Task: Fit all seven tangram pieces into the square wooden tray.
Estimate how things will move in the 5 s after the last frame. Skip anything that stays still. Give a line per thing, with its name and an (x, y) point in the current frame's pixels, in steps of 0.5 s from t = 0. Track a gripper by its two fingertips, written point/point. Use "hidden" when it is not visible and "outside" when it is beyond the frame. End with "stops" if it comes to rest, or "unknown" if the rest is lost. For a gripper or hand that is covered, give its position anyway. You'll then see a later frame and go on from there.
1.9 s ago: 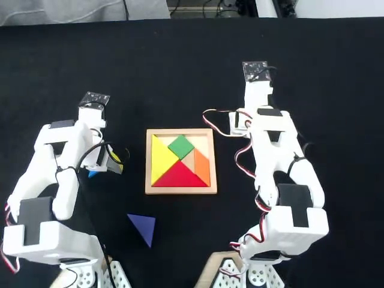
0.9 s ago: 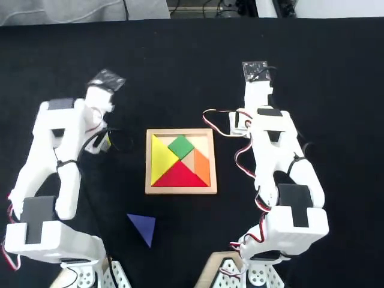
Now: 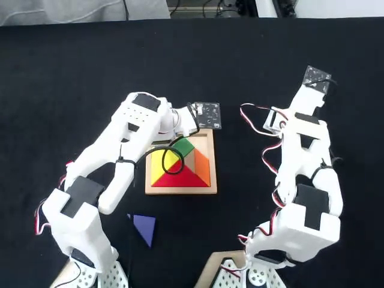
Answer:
small blue triangle: (164, 136) (167, 144) (166, 142) (166, 140) stops
left gripper: (166, 131)/(165, 144) (167, 137)/(168, 158) (165, 130)/(169, 149) (160, 125)/(166, 142) (140, 123)/(151, 143) (120, 121)/(136, 144) (112, 141)/(129, 166) (123, 194)/(135, 218) (90, 194)/(107, 208) (56, 194)/(79, 197) (23, 194)/(52, 187)
right gripper: (280, 133)/(286, 135) (280, 133)/(286, 135) (280, 133)/(286, 135) (279, 133)/(285, 135) (279, 132)/(285, 135) (278, 132)/(284, 135) (276, 132)/(282, 134) (272, 131)/(278, 133) (237, 148)/(243, 147) (203, 164)/(209, 161) (169, 180)/(174, 175)

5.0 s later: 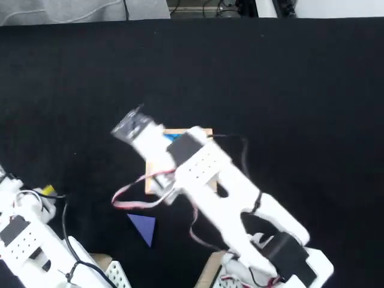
purple triangle: (144, 227) (144, 227) (144, 227) hidden hidden hidden (191, 142) (208, 133) (206, 139) (203, 137) (201, 140)
left gripper: (23, 194)/(52, 187) (24, 196)/(53, 190) (25, 198)/(55, 191) (25, 198)/(55, 191) (25, 198)/(55, 191) (25, 198)/(55, 191) (25, 198)/(55, 191) (26, 198)/(55, 192) (27, 197)/(57, 191) stops
right gripper: (169, 180)/(174, 175) (148, 207)/(159, 197) (137, 225)/(152, 212) (138, 230)/(154, 217) (146, 217)/(159, 206) (164, 185)/(177, 174) (182, 153)/(194, 141) (202, 137)/(215, 127) (200, 142)/(214, 133) (197, 140)/(211, 130) (195, 143)/(209, 134)

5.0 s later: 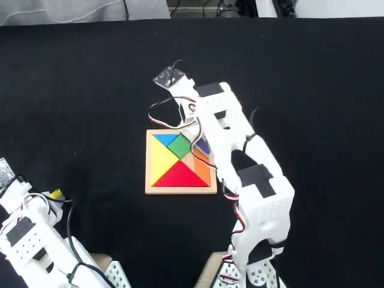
left gripper: (29, 196)/(59, 190) (29, 196)/(59, 190) (29, 196)/(59, 190) (29, 196)/(59, 190) (29, 196)/(59, 190) (29, 196)/(59, 190) (38, 165)/(74, 161) (41, 117)/(94, 118) (16, 112)/(77, 108) (30, 118)/(85, 113) (68, 127)/(112, 125)
right gripper: (195, 143)/(209, 134) (192, 146)/(207, 136) (198, 138)/(211, 130) (200, 134)/(210, 128) (195, 135)/(204, 130) (203, 125)/(211, 122) (233, 106)/(240, 104) (248, 80)/(255, 78) (265, 96)/(272, 95) (265, 123)/(271, 122) (250, 129)/(255, 127)

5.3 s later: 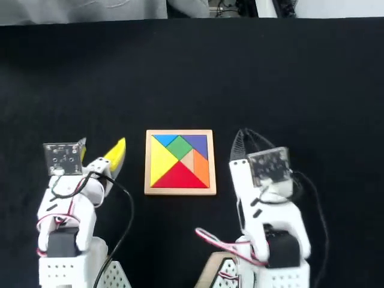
left gripper: (85, 138)/(124, 138) (88, 158)/(126, 158) (90, 175)/(125, 176) (91, 182)/(117, 183) (91, 189)/(108, 190) (91, 193)/(103, 194) stops
right gripper: (241, 129)/(246, 128) (242, 151)/(247, 151) (243, 171)/(249, 171) (244, 179)/(249, 179) (244, 187)/(250, 187) (245, 191)/(250, 192) stops

